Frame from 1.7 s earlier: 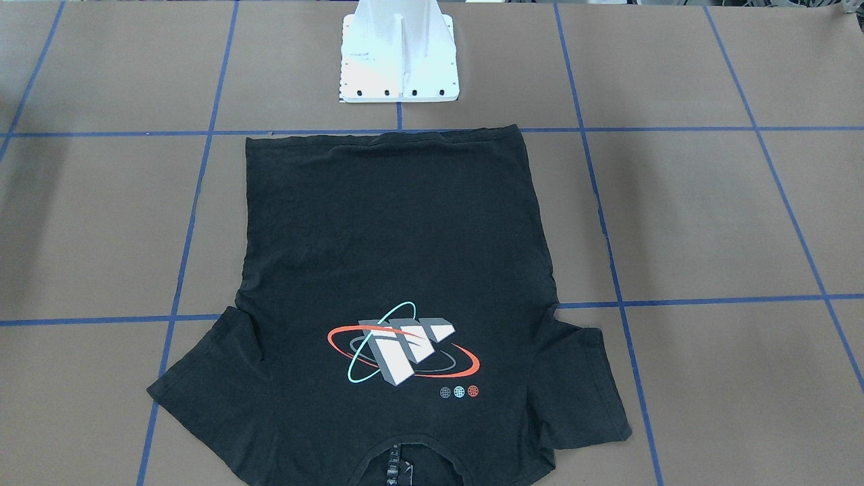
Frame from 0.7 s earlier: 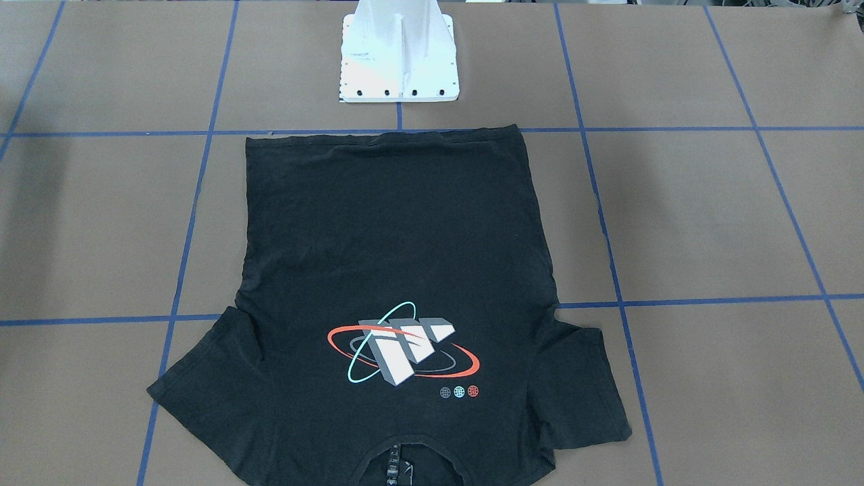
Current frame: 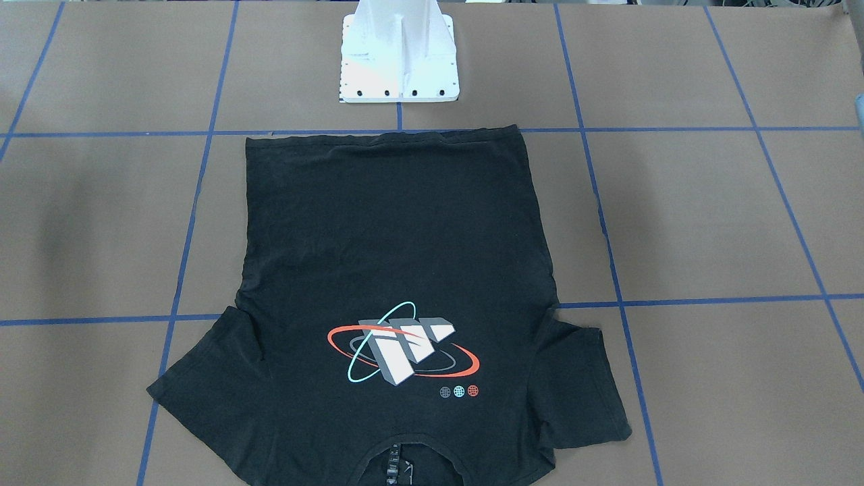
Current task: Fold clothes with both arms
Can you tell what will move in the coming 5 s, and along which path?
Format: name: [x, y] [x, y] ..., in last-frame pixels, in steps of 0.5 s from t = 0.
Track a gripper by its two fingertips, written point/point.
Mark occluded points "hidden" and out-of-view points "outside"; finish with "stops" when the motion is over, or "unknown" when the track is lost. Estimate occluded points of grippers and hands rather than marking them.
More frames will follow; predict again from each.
robot's left gripper: outside/[862, 290] outside/[804, 312] [791, 340]/[739, 325] [783, 344]/[732, 329] stops
robot's right gripper: outside [62, 352]/[1, 370] [127, 373]/[67, 395] [174, 377]/[120, 399] [180, 377]/[135, 395] [178, 380]/[136, 396] [175, 384]/[144, 397] [172, 388]/[145, 398] [166, 391]/[150, 397] [159, 394]/[159, 394] [164, 390]/[163, 390]

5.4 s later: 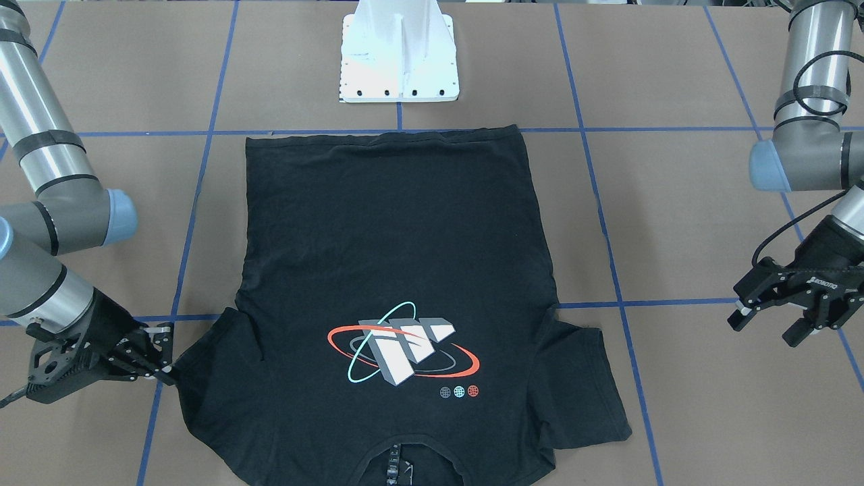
robot's left gripper: [784, 343]/[733, 328] [786, 343]/[735, 327] [791, 342]/[739, 327] [790, 343]/[738, 328] [741, 357]/[690, 342] [695, 395]/[643, 388] [667, 418]/[619, 415] [651, 424]/[607, 421] [642, 428]/[607, 426] [641, 431]/[608, 429] [634, 433]/[609, 432]
robot's right gripper: [179, 378]/[179, 378] [269, 376]/[268, 376] [351, 376]/[350, 376] [348, 385]/[346, 386] [382, 366]/[337, 377] [390, 349]/[336, 360] [390, 345]/[336, 355] [389, 345]/[335, 356] [388, 345]/[334, 356] stops

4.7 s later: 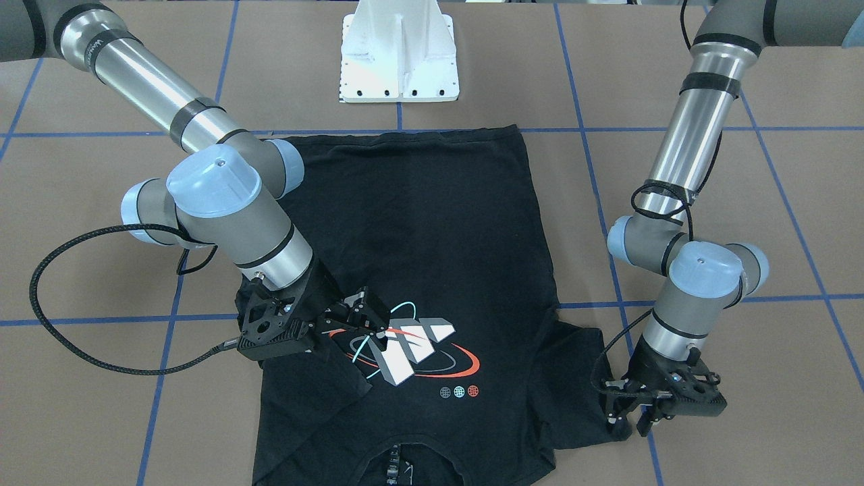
robot's left gripper: [639, 432]/[608, 430] [633, 434]/[609, 432] [629, 435]/[609, 434] [623, 435]/[613, 434] [611, 436]/[610, 436] [574, 429]/[574, 429] [480, 383]/[480, 383] [428, 382]/[427, 382] [442, 395]/[437, 395] [506, 424]/[460, 430] [561, 456]/[509, 464]
robot's right gripper: [383, 346]/[330, 357] [380, 347]/[327, 358] [377, 349]/[324, 359] [376, 350]/[322, 360] [374, 351]/[320, 361] [370, 351]/[317, 361] [363, 353]/[310, 362] [348, 359]/[296, 367] stops

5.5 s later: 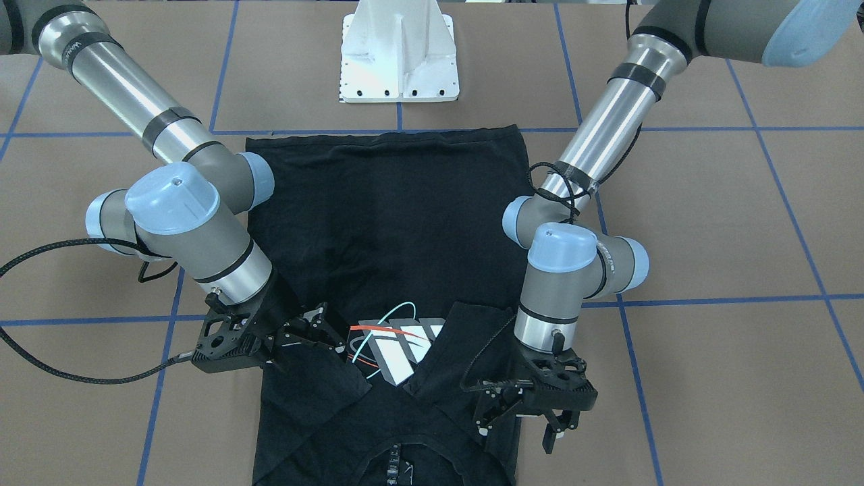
black printed T-shirt: [394, 308] [394, 308] [394, 308] [394, 308] [396, 310] [397, 312] [403, 316] stops
robot's left gripper: [545, 451]/[489, 448] [535, 446]/[483, 439] [525, 444]/[485, 437] [510, 436]/[482, 431] [500, 436]/[496, 435] [540, 458]/[540, 458] [565, 460]/[565, 460] [601, 465]/[562, 462] [623, 442]/[566, 432] [633, 348]/[582, 338] [643, 241]/[601, 230]
robot's right gripper: [344, 360]/[292, 368] [338, 360]/[286, 368] [331, 361]/[281, 369] [329, 363]/[278, 371] [329, 364]/[277, 372] [329, 364]/[278, 372] [329, 364]/[277, 372] [330, 364]/[278, 372] [329, 360]/[278, 369] [279, 342]/[231, 345] [222, 276]/[179, 277]

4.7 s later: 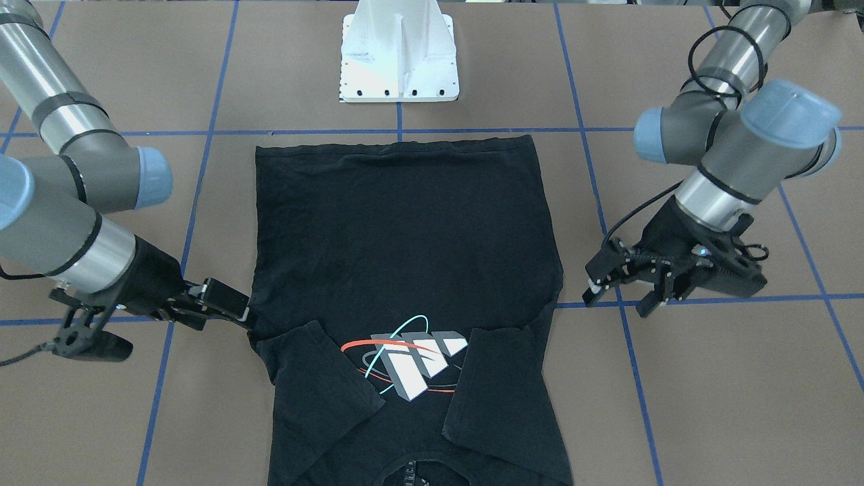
robot's left gripper: [638, 304]/[590, 293] [638, 224]/[598, 214] [590, 188]/[553, 181] [563, 170]/[526, 160] stops
robot's right gripper: [251, 320]/[204, 321] [222, 253]/[180, 254] [258, 185]/[219, 186] [277, 156]/[239, 157] [284, 148]/[246, 149] [286, 147]/[249, 148] [285, 150]/[253, 150] [283, 150]/[257, 151] [281, 151]/[257, 151] [278, 151]/[256, 150] [272, 151]/[261, 151]

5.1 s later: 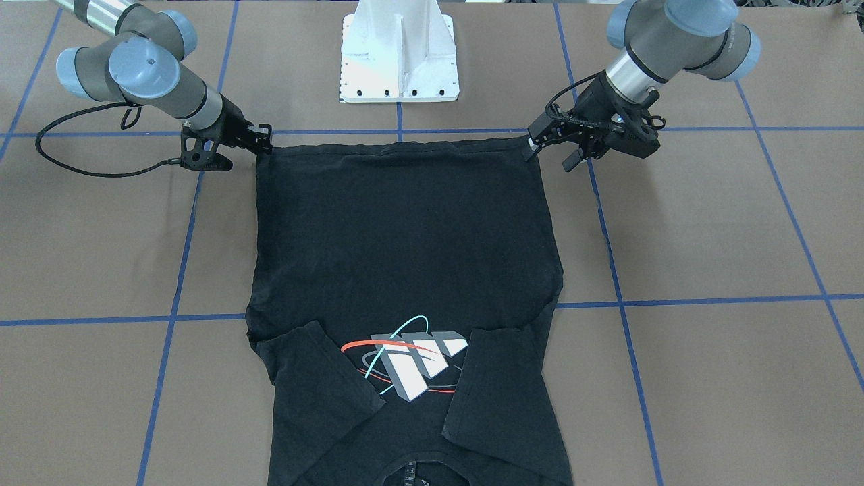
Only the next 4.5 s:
robot's left gripper: [562, 170]/[525, 160] [562, 170]/[526, 160] [562, 170]/[525, 160] [562, 169]/[525, 160] [562, 169]/[525, 159] [562, 169]/[525, 159] [560, 170]/[524, 160] [542, 159]/[507, 153] [532, 148]/[498, 146] [536, 147]/[502, 146]

